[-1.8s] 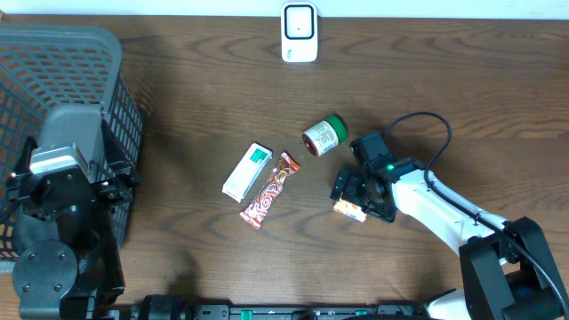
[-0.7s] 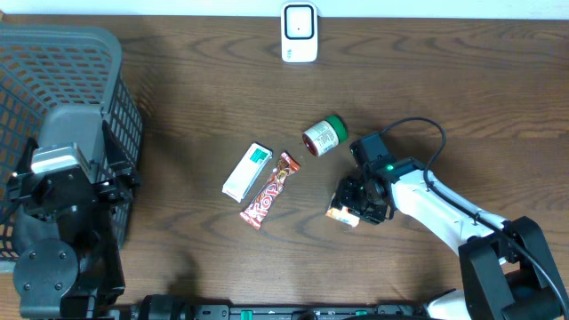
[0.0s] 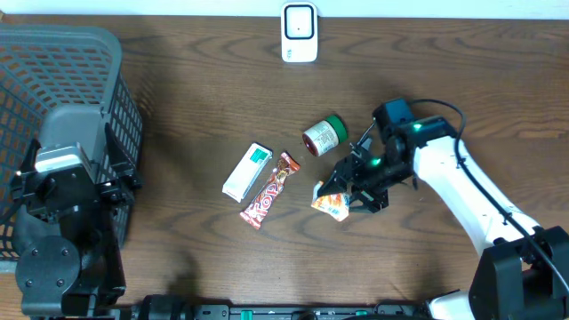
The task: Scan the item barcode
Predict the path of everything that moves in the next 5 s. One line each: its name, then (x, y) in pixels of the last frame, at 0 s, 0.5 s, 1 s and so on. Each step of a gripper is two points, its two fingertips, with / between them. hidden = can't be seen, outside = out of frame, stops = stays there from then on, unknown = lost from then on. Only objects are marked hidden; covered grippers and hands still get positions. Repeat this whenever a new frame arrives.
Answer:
small orange packet: (331, 202) (331, 204) (321, 150) (309, 94) (310, 46) (298, 18) (298, 22) hidden hidden (558, 153) (557, 179)
robot's right gripper: (320, 194)/(338, 208) (321, 196)/(336, 212) (313, 146)/(325, 153) (301, 93)/(317, 91) (298, 45)/(316, 42) (286, 7)/(305, 4) (290, 21)/(307, 18) (353, 12)/(376, 7) (536, 82)/(559, 87) (563, 154)/outside (543, 127)/outside

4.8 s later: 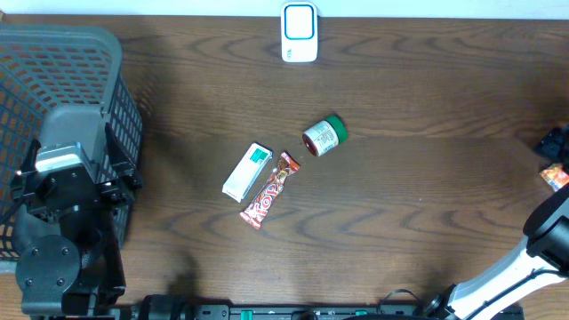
green-lidded jar: (325, 135) (325, 135) (325, 135) (325, 135) (325, 135) (325, 135) (325, 135) (325, 136) (331, 134) (345, 123) (338, 133)
robot's right gripper: (552, 154)/outside (483, 71)/(523, 96) (369, 85)/(404, 112) (314, 112)/(360, 118) (325, 118)/(352, 148) (331, 113)/(352, 141) (326, 120)/(347, 146) (326, 123)/(342, 139) (330, 121)/(350, 135) (345, 100)/(369, 113) (336, 115)/(359, 127)

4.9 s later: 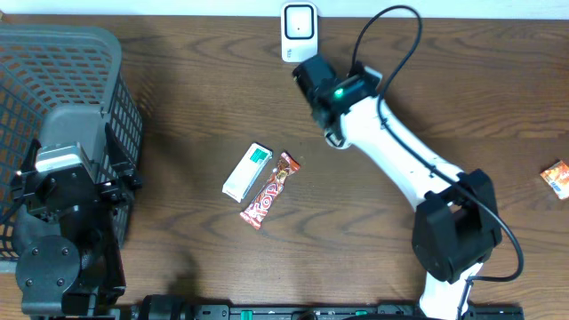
green-lidded jar: (338, 133) hidden hidden hidden hidden hidden (334, 152) stops
robot's right gripper: (339, 110)/(362, 122) (333, 124)/(355, 138) (323, 130)/(345, 142) (332, 132)/(353, 144) (323, 134)/(361, 149) (328, 119)/(376, 117) (310, 139)/(349, 126) (310, 150)/(347, 138) (314, 155)/(352, 143) (311, 157)/(348, 146) (319, 160)/(346, 152)

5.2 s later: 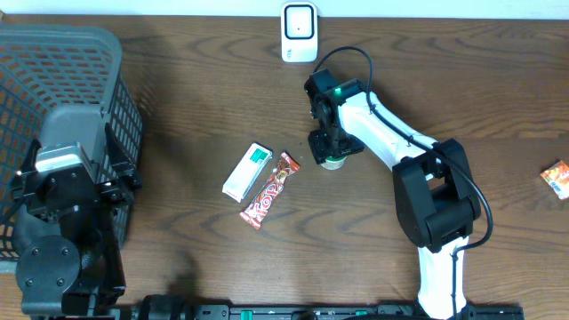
green-lidded jar: (333, 153) (336, 155) (327, 137) (310, 115) (295, 82) (293, 23) (297, 20) (302, 36) hidden (526, 130) (529, 151)
robot's left gripper: (41, 142)/(106, 126) (41, 142)/(106, 126) (41, 142)/(106, 126) (41, 142)/(106, 126) (41, 142)/(106, 126) (41, 142)/(106, 127) (41, 142)/(106, 126) (41, 142)/(106, 126) (41, 142)/(106, 126) (41, 142)/(106, 127) (77, 181)/(134, 173)
robot's right gripper: (321, 159)/(345, 153) (325, 162)/(349, 155) (313, 151)/(340, 156) (304, 144)/(330, 154) (279, 78)/(305, 81) (282, 25)/(306, 26) (285, 8)/(309, 9) (327, 48)/(353, 49) (477, 85)/(502, 101) (518, 121)/(536, 143) (523, 141)/(537, 163)

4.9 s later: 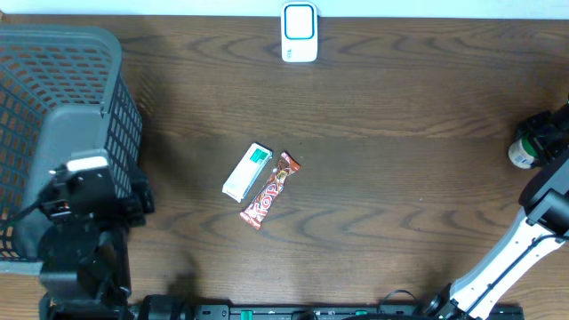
grey plastic basket: (64, 147) (67, 148) (78, 159) (75, 163) stops
robot's left gripper: (68, 168)/(127, 158) (84, 233)/(138, 228) (88, 243)/(141, 240) (85, 243)/(138, 242) (75, 195)/(131, 190) (103, 141)/(163, 148) (124, 155)/(178, 167) (153, 164)/(202, 183) (175, 186)/(217, 207) (178, 199)/(219, 219) (178, 201)/(219, 221)
robot's right gripper: (521, 141)/(536, 163) (525, 136)/(549, 170) outside (533, 39)/outside (526, 44)/(565, 84) (520, 48)/(558, 87) (427, 57)/(474, 83) (349, 88)/(395, 101) (292, 123)/(333, 129) (251, 141)/(292, 143) (226, 155)/(262, 165)

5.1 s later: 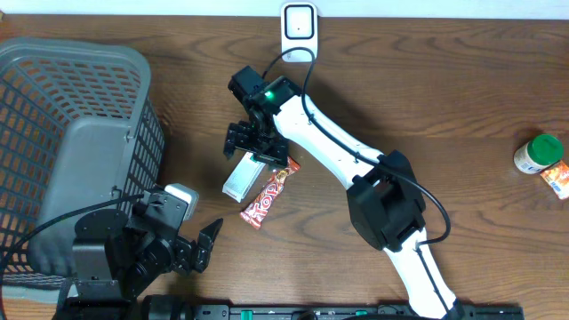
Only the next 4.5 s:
white and green box: (247, 172) (247, 172) (247, 172) (256, 169) (273, 164) (273, 164) (273, 164) (273, 165) (273, 165) (309, 161)
red candy bar: (270, 190) (270, 190) (270, 190) (273, 191) (278, 193) (278, 193) (278, 193) (279, 194) (280, 196) (284, 200)
robot's right gripper: (231, 157)/(267, 168) (236, 153)/(270, 167) (235, 156)/(265, 171) (243, 161)/(258, 168) (279, 140)/(296, 148) (305, 115)/(340, 130) (276, 128)/(309, 143) (266, 142)/(295, 155) (275, 145)/(284, 150) (313, 142)/(322, 147)

